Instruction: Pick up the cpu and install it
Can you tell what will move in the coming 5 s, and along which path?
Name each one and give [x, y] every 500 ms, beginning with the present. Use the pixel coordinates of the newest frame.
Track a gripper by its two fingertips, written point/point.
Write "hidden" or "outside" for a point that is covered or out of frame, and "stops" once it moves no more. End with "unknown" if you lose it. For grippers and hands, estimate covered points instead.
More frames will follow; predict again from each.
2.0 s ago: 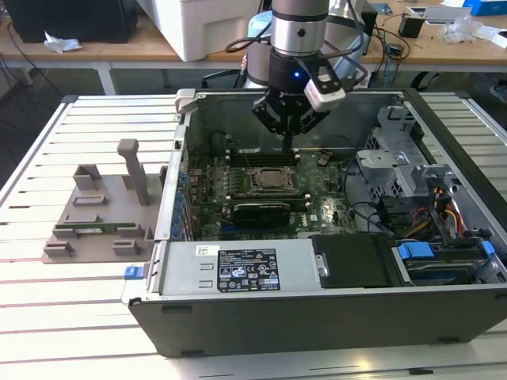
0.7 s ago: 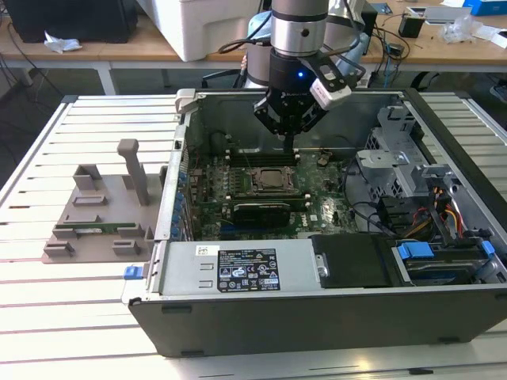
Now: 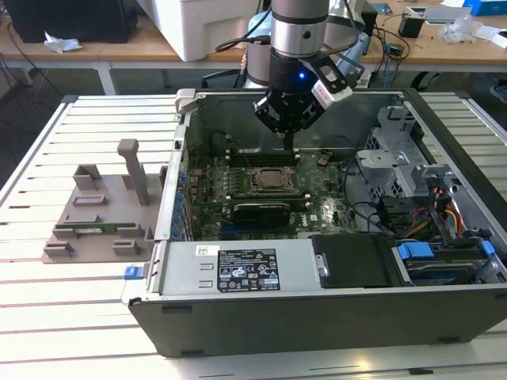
gripper: [286, 148]/[286, 148] [286, 146]/[286, 146] [286, 146]/[286, 146] [281, 146]/[281, 146] [276, 146]/[276, 146] [270, 146]/[270, 146] [266, 146]/[265, 146] [263, 146]/[263, 146] [262, 146]/[261, 146] [260, 146]/[260, 146] [257, 146]/[256, 146]

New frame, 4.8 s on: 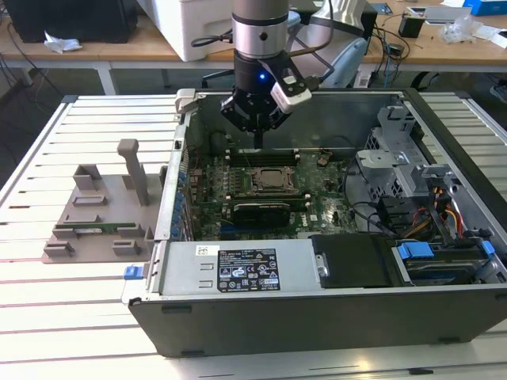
metal CPU socket lever: [246, 158] [246, 158] [246, 158] [246, 158] [246, 158] [248, 159] [253, 159] [258, 160] [263, 160] [268, 161] [268, 161]
gripper: [258, 146]/[258, 146] [256, 146]/[256, 146] [255, 146]/[254, 146] [250, 146]/[250, 146] [244, 143]/[244, 143] [235, 142]/[235, 142] [234, 142]/[234, 142] [236, 143]/[235, 143] [246, 143]/[246, 144] [255, 144]/[255, 144] [259, 144]/[259, 144]

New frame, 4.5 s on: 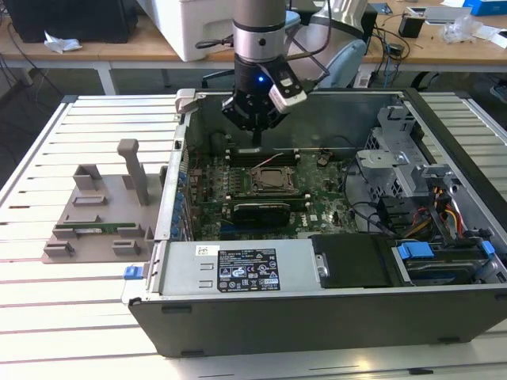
gripper: [255, 144]/[255, 144] [259, 144]/[259, 144] [260, 149]/[259, 149] [259, 153]/[259, 153] [260, 157]/[259, 157] [265, 159]/[265, 159] [271, 161]/[270, 161] [273, 164]/[273, 164] stops

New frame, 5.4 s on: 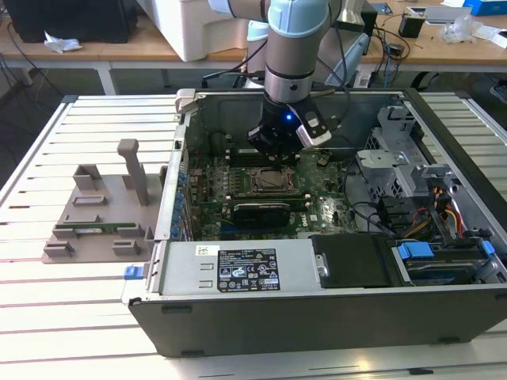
gripper: [276, 167]/[276, 167] [279, 168]/[278, 168] [280, 169]/[280, 169] [280, 168]/[280, 168] [280, 168]/[280, 168] [281, 166]/[280, 166] [282, 165]/[281, 165] [282, 166]/[281, 166] [284, 161]/[283, 161] [284, 156]/[284, 156] [286, 148]/[285, 148]

